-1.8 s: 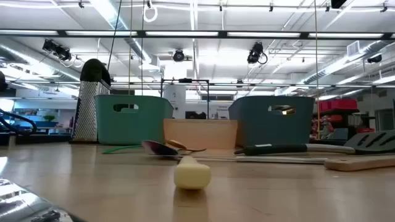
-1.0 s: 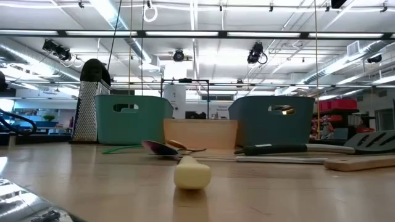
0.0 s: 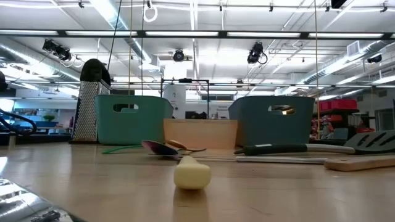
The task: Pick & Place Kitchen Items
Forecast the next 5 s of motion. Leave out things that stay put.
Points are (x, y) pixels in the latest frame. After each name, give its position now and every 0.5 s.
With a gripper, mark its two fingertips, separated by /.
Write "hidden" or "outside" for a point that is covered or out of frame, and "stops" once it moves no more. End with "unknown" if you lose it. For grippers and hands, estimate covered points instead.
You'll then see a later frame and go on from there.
copper spoon with green handle: (146, 147) (146, 147) (146, 147) (146, 147) (146, 147) (146, 147) (146, 147) (146, 147) (145, 146) (145, 144) (156, 120)
robot's left gripper: outside outside (135, 42)/(134, 39) (143, 80)/(143, 78) (146, 111)/(146, 110) (156, 115)/(161, 112) (153, 140)/(162, 138) (148, 152)/(156, 154) (148, 154)/(151, 154) (148, 153)/(148, 153) (156, 127)/(156, 127)

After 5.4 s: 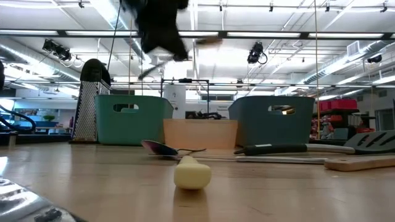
copper spoon with green handle: (180, 57) hidden hidden hidden hidden hidden hidden hidden hidden (225, 20) (247, 52)
robot's left gripper: (186, 53)/(186, 52) outside outside outside outside outside outside outside outside outside outside
robot's right gripper: outside outside outside outside outside outside outside outside (192, 0)/(193, 3) (222, 30)/(223, 32) (250, 71)/(252, 71)

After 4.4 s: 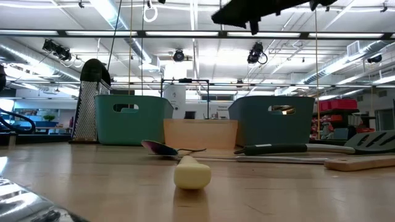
copper spoon with green handle: (220, 14) (243, 46) (258, 77) (262, 106) (263, 109) hidden hidden hidden hidden hidden hidden
robot's left gripper: outside outside outside outside outside outside outside (179, 25)/(180, 20) (168, 78)/(170, 75) (158, 121)/(161, 119) (167, 130)/(171, 127)
robot's right gripper: (214, 23)/(216, 25) (247, 65)/(249, 66) (263, 95)/(265, 95) (268, 119)/(270, 119) (271, 121)/(274, 121) (269, 120)/(277, 121) (264, 113)/(269, 114) (246, 86)/(250, 89) (233, 67)/(236, 71) stops

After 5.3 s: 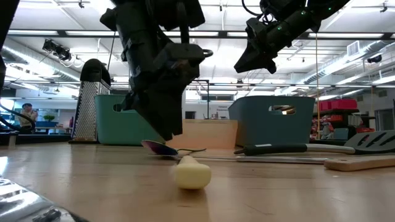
iridescent metal spoon: (170, 149) (170, 149) (170, 149) (170, 149) (170, 149) (170, 149) (169, 149) (168, 149) (167, 141) (164, 105) (164, 48)
robot's left gripper: (170, 137)/(179, 133) (176, 139)/(189, 134) (177, 146)/(191, 143) (173, 153)/(187, 151) (173, 151)/(185, 150) (176, 154)/(186, 155) (171, 158)/(180, 162) (174, 160)/(174, 160) (173, 147)/(174, 147) (166, 113)/(167, 113) (170, 32)/(171, 32)

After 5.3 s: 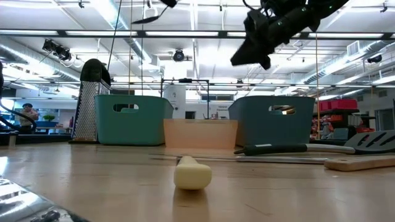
iridescent metal spoon: (164, 10) (177, 7) (184, 4) (186, 2) (192, 1) (198, 2) (204, 4) (218, 16) (238, 42) (254, 73) hidden
robot's left gripper: (173, 5)/(174, 5) outside outside outside outside outside outside (192, 3)/(194, 2) (170, 21)/(171, 21) stops
robot's right gripper: (229, 58)/(230, 62) outside/(213, 4) outside outside outside outside outside outside (234, 26)/(234, 26) (248, 65)/(248, 65) (245, 92)/(245, 92)

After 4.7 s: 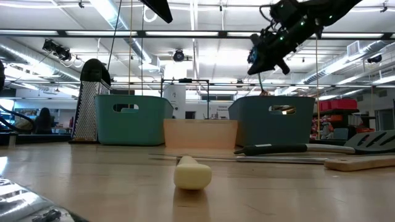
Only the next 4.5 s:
robot's right gripper: (248, 76)/(248, 76) (245, 96)/(245, 96) (249, 100)/(250, 100) (250, 100)/(251, 101) (246, 97)/(248, 98) (246, 78)/(251, 83) (252, 67)/(255, 74) (269, 49)/(269, 60) (286, 32)/(283, 47) (289, 46)/(283, 61)

